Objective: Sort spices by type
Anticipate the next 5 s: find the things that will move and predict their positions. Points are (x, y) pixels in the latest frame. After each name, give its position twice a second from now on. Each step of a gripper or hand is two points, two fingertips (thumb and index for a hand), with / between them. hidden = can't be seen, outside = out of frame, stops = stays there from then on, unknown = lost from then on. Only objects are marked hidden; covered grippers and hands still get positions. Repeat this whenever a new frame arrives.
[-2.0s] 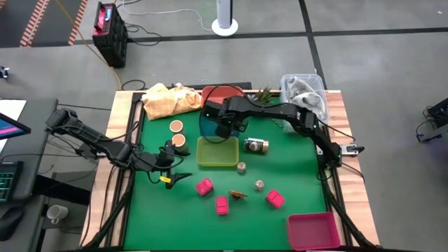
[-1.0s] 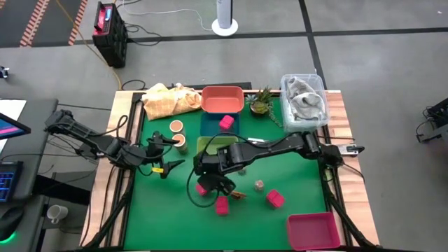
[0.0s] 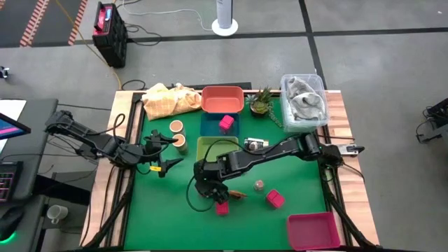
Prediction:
robot's right gripper: (207, 198)/(197, 182) (207, 194)/(198, 180) (207, 191)/(200, 182) (202, 184)/(196, 175) (202, 135)/(200, 124) (213, 119)/(206, 111) (216, 124)/(208, 119) (217, 126)/(208, 120) (216, 121)/(207, 114) (232, 134)/(229, 122) (233, 158)/(230, 145)

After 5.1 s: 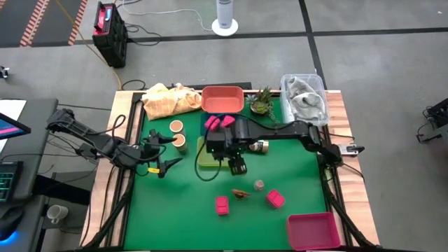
human hand: outside outside outside outside outside outside outside (245, 246)/(253, 232) (246, 245)/(255, 232) (247, 247)/(255, 236) (249, 251)/(256, 244)
robot's right gripper: (233, 161)/(231, 148) (238, 169)/(239, 156) (241, 170)/(244, 159) (239, 174)/(241, 163) (242, 170)/(244, 162) (247, 152)/(249, 144) (230, 110)/(233, 102) (230, 103)/(233, 96) (230, 106)/(233, 98) (229, 104)/(232, 95) (231, 119)/(232, 107)

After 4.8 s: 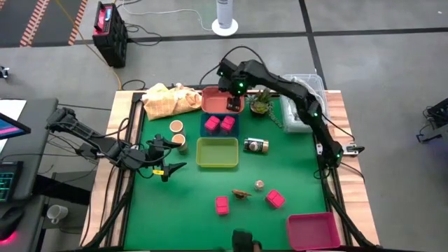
robot's right gripper: (230, 104)/(232, 94) (234, 148)/(234, 136) (242, 189)/(242, 175) (243, 195)/(243, 181) (239, 199)/(239, 185) (241, 197)/(241, 186) (242, 182)/(242, 182) (219, 152)/(219, 151) (215, 141)/(215, 140) (214, 149)/(213, 147) (218, 161)/(214, 149)

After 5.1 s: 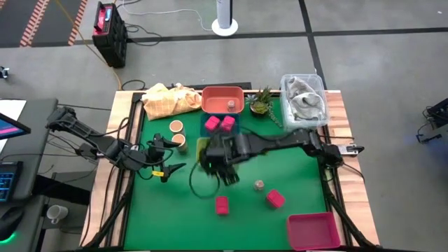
robot's right gripper: (218, 171)/(212, 159) (222, 198)/(214, 185) (242, 193)/(236, 179) (257, 197)/(258, 181) (273, 193)/(281, 179) (271, 202)/(281, 186) (268, 204)/(277, 189) (274, 209)/(282, 193) (282, 202)/(286, 192) (264, 160)/(262, 150) (234, 123)/(228, 115)

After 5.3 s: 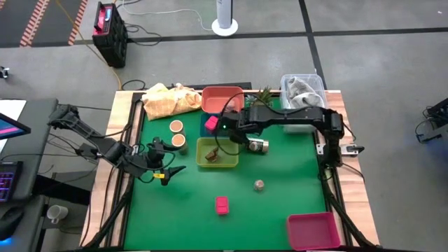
robot's left gripper: (181, 149)/(186, 166) (181, 148)/(186, 165) (181, 148)/(186, 165) (181, 148)/(187, 165) (181, 148)/(187, 165) (181, 148)/(187, 165) (181, 147)/(187, 164) (182, 141)/(188, 159) stops
robot's right gripper: (242, 121)/(233, 117) (244, 120)/(235, 118) (237, 119)/(228, 117) (237, 122)/(228, 120) (238, 126)/(229, 122) (236, 125)/(223, 119) (237, 126)/(226, 117) (236, 151)/(227, 139) (232, 189)/(218, 181) (231, 202)/(216, 198) (228, 205)/(215, 203)

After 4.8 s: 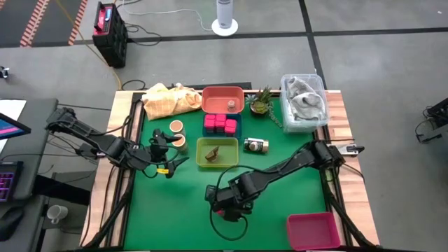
robot's right gripper: (229, 204)/(215, 201) (229, 206)/(216, 203) (228, 205)/(215, 203) (225, 202)/(212, 200) (229, 200)/(217, 197) (231, 202)/(218, 199) (233, 202)/(222, 199) (239, 200)/(226, 193) (236, 208)/(219, 204) (236, 211)/(219, 207) (236, 212)/(222, 210)

